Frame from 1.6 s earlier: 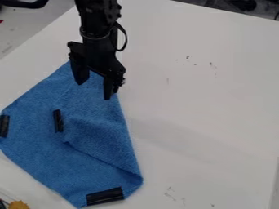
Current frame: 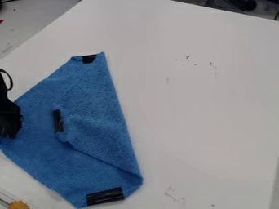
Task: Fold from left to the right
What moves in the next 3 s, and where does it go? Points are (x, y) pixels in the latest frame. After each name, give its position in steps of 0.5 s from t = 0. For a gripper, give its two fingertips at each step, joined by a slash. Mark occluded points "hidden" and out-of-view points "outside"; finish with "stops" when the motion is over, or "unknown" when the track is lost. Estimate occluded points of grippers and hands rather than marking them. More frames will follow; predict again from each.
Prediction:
blue cloth with black tape: (76, 131) (74, 131) (71, 130) (76, 132) (85, 134) (89, 135) (92, 135)
black robot gripper: (2, 136)/(13, 137) (1, 133)/(6, 135) (0, 131)/(3, 132) (24, 121)/(28, 121) (63, 104)/(68, 105) (88, 105)/(95, 108) (102, 105)/(111, 109)

